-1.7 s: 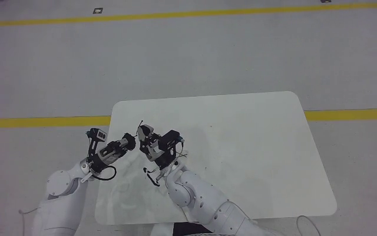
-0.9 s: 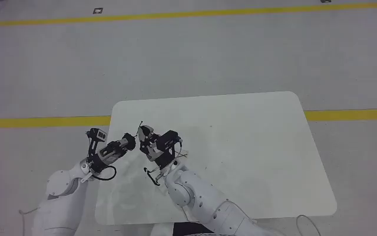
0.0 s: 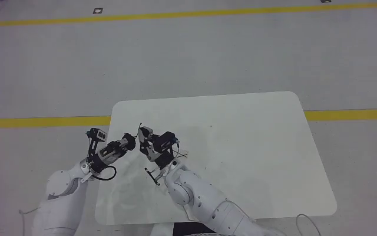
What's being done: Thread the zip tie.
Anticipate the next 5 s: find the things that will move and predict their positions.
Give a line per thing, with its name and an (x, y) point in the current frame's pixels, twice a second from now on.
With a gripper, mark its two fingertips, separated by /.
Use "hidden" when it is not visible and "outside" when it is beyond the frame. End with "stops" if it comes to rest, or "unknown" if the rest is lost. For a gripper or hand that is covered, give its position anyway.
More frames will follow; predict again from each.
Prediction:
black zip tie: (138, 132) (138, 133) (138, 135) (137, 136) (137, 135) (137, 135) (131, 129) (124, 125) stops
black zip tie: (134, 138) (134, 138) (134, 138) (134, 138) (134, 138) (134, 138) (129, 134) (123, 131) stops
left gripper: (133, 137)/(134, 138) (133, 137)/(134, 138) (133, 137)/(134, 138) (133, 137)/(134, 138) (133, 137)/(134, 138) (133, 137)/(134, 138) (127, 133)/(129, 134) (121, 130)/(123, 131) stops
right gripper: (139, 129)/(141, 127) (138, 131)/(140, 130) (138, 132)/(140, 130) (137, 133)/(139, 132) (139, 134)/(144, 131) (139, 138)/(161, 125) (142, 139)/(171, 124) (143, 138)/(173, 124) (134, 146)/(164, 124) (130, 144)/(161, 122) (128, 141)/(154, 121)

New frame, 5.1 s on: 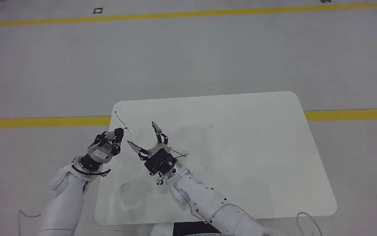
black zip tie: (123, 123) (123, 123) (123, 123) (124, 123) (126, 122) (127, 127) (134, 135) stops
right gripper: (127, 141)/(152, 122) (128, 135)/(139, 126) (126, 134)/(133, 128) (127, 133)/(130, 130) (128, 132)/(129, 131) (130, 134)/(131, 133) (136, 136)/(137, 136) (139, 137)/(139, 136) (147, 135)/(164, 127) (155, 134)/(180, 121) (160, 134)/(187, 118)

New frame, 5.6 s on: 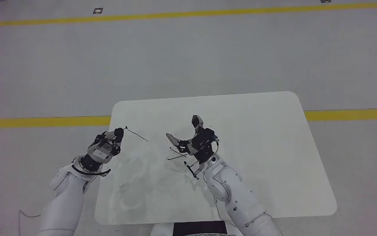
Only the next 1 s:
right gripper: (166, 133)/(196, 115) (173, 127)/(202, 112) (179, 123)/(208, 110)

